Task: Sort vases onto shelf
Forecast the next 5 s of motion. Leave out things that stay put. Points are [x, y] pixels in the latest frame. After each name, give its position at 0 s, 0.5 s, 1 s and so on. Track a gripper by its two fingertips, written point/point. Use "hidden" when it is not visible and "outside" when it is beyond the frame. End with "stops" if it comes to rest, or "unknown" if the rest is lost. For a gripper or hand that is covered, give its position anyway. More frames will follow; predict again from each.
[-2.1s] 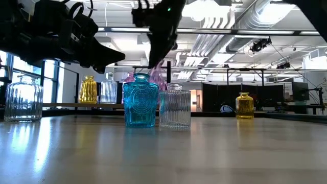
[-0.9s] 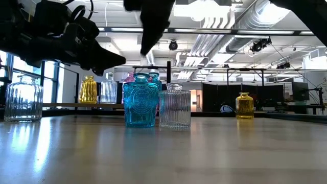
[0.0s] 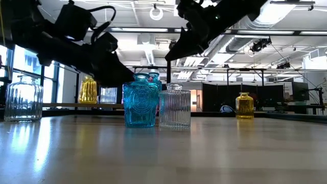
pink glass vase: [156, 110] [156, 110] [156, 110] [156, 110] [156, 110] [156, 110] [156, 110] [156, 110] [155, 108] [153, 104] [152, 101]
robot's left gripper: [136, 85]/[138, 80] [146, 81]/[149, 76] [147, 81]/[149, 77] [150, 77]/[151, 74] [149, 79]/[151, 76] [143, 86]/[143, 85] [142, 85]/[142, 85] [142, 85]/[142, 85] [142, 85]/[142, 85] [141, 84]/[141, 84] [140, 90]/[140, 87]
robot's right gripper: [166, 59]/[166, 59] [167, 59]/[167, 59] [166, 57]/[166, 57] [161, 51]/[161, 51] [163, 54]/[163, 54] [193, 98]/[196, 99] [187, 102]/[192, 106] [177, 109]/[181, 113] [177, 109]/[177, 109] [170, 97]/[170, 97] [155, 81]/[155, 81]

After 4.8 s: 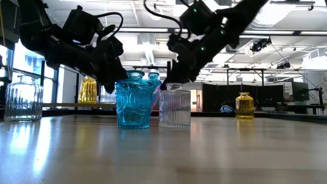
pink glass vase: [152, 101] [152, 101] [151, 101] [151, 101] [151, 101] [143, 89] [131, 86] [125, 88] stops
robot's left gripper: [141, 87]/[141, 85] [139, 91]/[140, 87] [142, 87]/[144, 81] [154, 91]/[157, 84] [160, 90]/[161, 87] [152, 85]/[153, 83] [131, 66]/[135, 64] [131, 78]/[135, 77] [131, 80]/[135, 79] [132, 79]/[137, 78] [131, 73]/[137, 71]
robot's right gripper: [161, 89]/[161, 89] [151, 76]/[151, 76] [151, 75]/[151, 75] [148, 72]/[148, 72] [149, 72]/[149, 72] [145, 61]/[145, 61] [155, 52]/[155, 52] [151, 55]/[151, 55] stops

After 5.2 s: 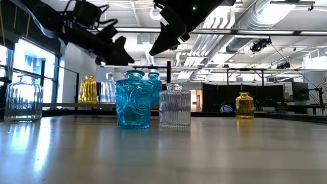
robot's left gripper: [129, 64]/[134, 62] [126, 59]/[129, 58] [122, 82]/[122, 82] [124, 93]/[124, 93] [123, 93]/[123, 93] [127, 83]/[127, 83] [124, 72]/[124, 72] [122, 62]/[122, 62] [116, 58]/[116, 58] [73, 56]/[72, 55] [31, 60]/[26, 54]
robot's right gripper: [150, 54]/[150, 54] [150, 53]/[150, 53] [151, 55]/[151, 55] [151, 55]/[151, 55] [152, 55]/[152, 55] [156, 60]/[156, 60] [159, 67]/[159, 67] [167, 63]/[167, 63] [167, 69]/[167, 69] [164, 64]/[164, 64] [165, 66]/[165, 66]

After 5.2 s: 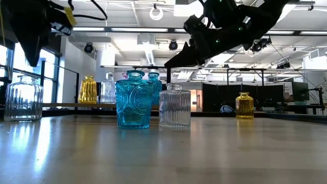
clear ribbed glass vase: [24, 99] [24, 99] [25, 99] [35, 95] [72, 81] [95, 85] [99, 90] [100, 90] [101, 90] stops
robot's left gripper: [34, 66]/[31, 61] [31, 80]/[28, 77] [28, 81]/[24, 79] [36, 78]/[33, 77] [73, 61]/[72, 59] [97, 74]/[97, 74] [99, 77]/[99, 77] [99, 77]/[99, 78] [101, 77]/[102, 78] [109, 67]/[110, 67] [112, 56]/[114, 55]
robot's right gripper: [165, 66]/[165, 66] [165, 66]/[165, 66] [165, 66]/[165, 66] [165, 66]/[165, 66] [165, 66]/[165, 66] [165, 66]/[165, 66] [166, 67]/[166, 67] [166, 67]/[166, 67] [166, 67]/[166, 67] [166, 67]/[166, 67] [168, 73]/[168, 73]

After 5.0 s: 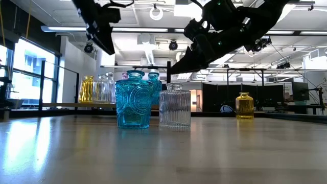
robot's left gripper: [112, 55]/[114, 54] [102, 81]/[102, 81] [95, 87]/[95, 87] [96, 90]/[96, 90] [100, 93]/[100, 93] [99, 93]/[99, 93] [99, 92]/[99, 92] [103, 93]/[103, 93] [102, 93]/[102, 93] [102, 92]/[102, 92] [97, 83]/[97, 83]

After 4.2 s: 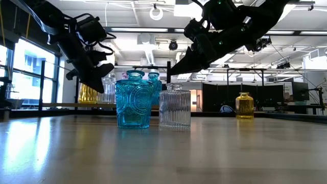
yellow diamond-pattern glass vase: hidden hidden hidden hidden hidden hidden hidden hidden hidden [33, 74] [60, 82]
robot's left gripper: [103, 92]/[103, 92] [100, 92]/[100, 92] [101, 73]/[101, 73] [87, 51]/[87, 51] outside outside outside outside outside [58, 51]/[58, 49] [72, 67]/[72, 67]
robot's right gripper: [168, 73]/[168, 73] [169, 73]/[169, 73] [170, 74]/[170, 74] [170, 73]/[170, 73] [168, 70]/[168, 70] [168, 69]/[168, 69] [166, 66]/[166, 66] stops

